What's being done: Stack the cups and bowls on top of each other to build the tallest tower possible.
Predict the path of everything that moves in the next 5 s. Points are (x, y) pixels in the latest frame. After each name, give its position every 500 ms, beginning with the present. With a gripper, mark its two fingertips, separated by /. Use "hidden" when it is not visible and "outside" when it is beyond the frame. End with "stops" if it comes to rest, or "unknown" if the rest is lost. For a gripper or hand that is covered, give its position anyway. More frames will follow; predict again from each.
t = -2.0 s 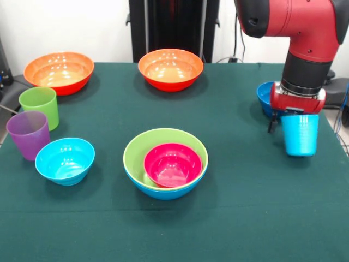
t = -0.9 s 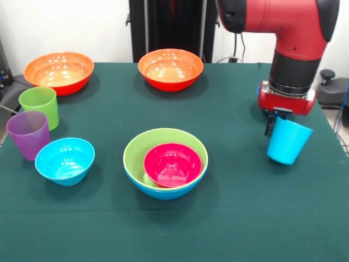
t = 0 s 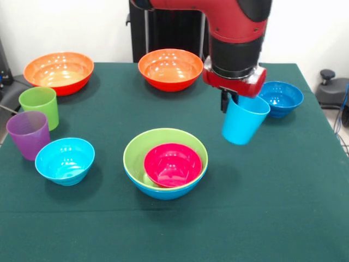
light blue cup: (244, 119) (246, 116) (251, 106) (213, 97) (181, 88) (188, 93) (196, 103) (199, 116) (197, 121) (193, 123) (188, 124)
gripper: (231, 114)/(231, 114) (231, 111)/(231, 111) (234, 101)/(234, 101) (202, 94)/(202, 94) (170, 86)/(170, 86) (177, 86)/(177, 86) (181, 100)/(181, 100) (186, 113)/(186, 113) (185, 118)/(185, 118) (182, 121)/(182, 121) (177, 122)/(177, 122)

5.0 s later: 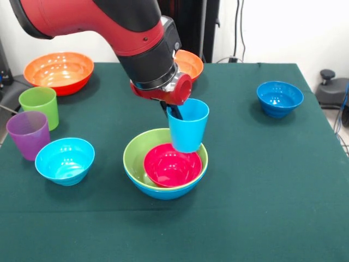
light blue cup: (188, 124) (191, 124) (186, 127) (171, 134) (161, 144) (161, 145) (163, 145) (168, 149) (172, 159) stops
gripper: (177, 122)/(177, 122) (180, 122)/(180, 122) (175, 125)/(175, 125) (160, 133)/(160, 133) (151, 141)/(151, 141) (151, 142)/(151, 142) (152, 142)/(152, 142) (158, 142)/(158, 142) (168, 145)/(150, 140) (168, 145)/(150, 139) (165, 121)/(146, 115)

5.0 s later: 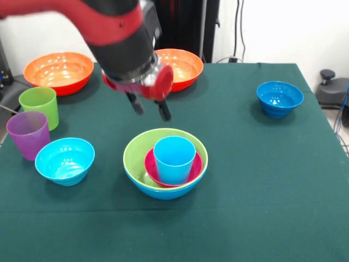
gripper: (165, 121)/(146, 116) (154, 87)/(132, 81) (96, 98)/(75, 91) (80, 89)/(58, 82) (107, 102)/(85, 96) (107, 121)/(87, 117) (116, 87)/(98, 82) (131, 74)/(112, 70) (151, 59)/(132, 57) (161, 45)/(143, 44) (155, 40)/(138, 40)

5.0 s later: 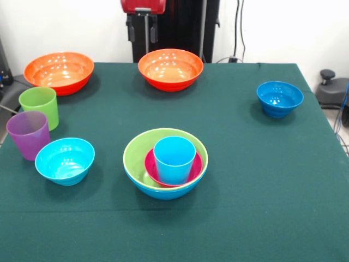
gripper: (153, 41)/(137, 40) (160, 40)/(145, 41) (169, 49)/(155, 50) (162, 52)/(148, 52) (146, 53)/(132, 53) (144, 53)/(130, 53) (155, 53)/(140, 53) (150, 65)/(135, 65) (145, 69)/(136, 69) (143, 69)/(142, 69) (143, 70)/(142, 70)

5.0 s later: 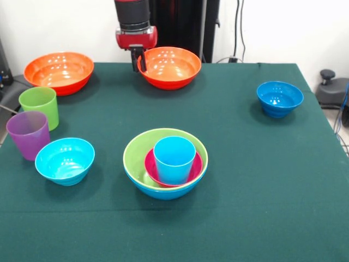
light blue cup: (174, 159) (174, 159) (174, 159) (173, 163) (172, 166) stops
orange bowl: (169, 68) (174, 72) (179, 80) (189, 104) (199, 103) (209, 75) (215, 67) (210, 80) (198, 97) (183, 98) (175, 99)
pink bowl: (173, 165) (173, 165) (173, 165) (172, 169) (172, 172) stops
large green bowl: (165, 160) (165, 160) (165, 160) (164, 164) (164, 167) stops
large blue bowl: (165, 168) (165, 168) (165, 168) (164, 172) (164, 175) stops
gripper: (143, 70)/(142, 70) (146, 72)/(145, 72) (151, 84)/(150, 84) (156, 102)/(156, 102) (168, 95)/(168, 95) (176, 54)/(176, 54) (179, 48)/(179, 48) (173, 72)/(173, 72) (159, 84)/(159, 84) (142, 80)/(142, 80) (137, 80)/(137, 80)

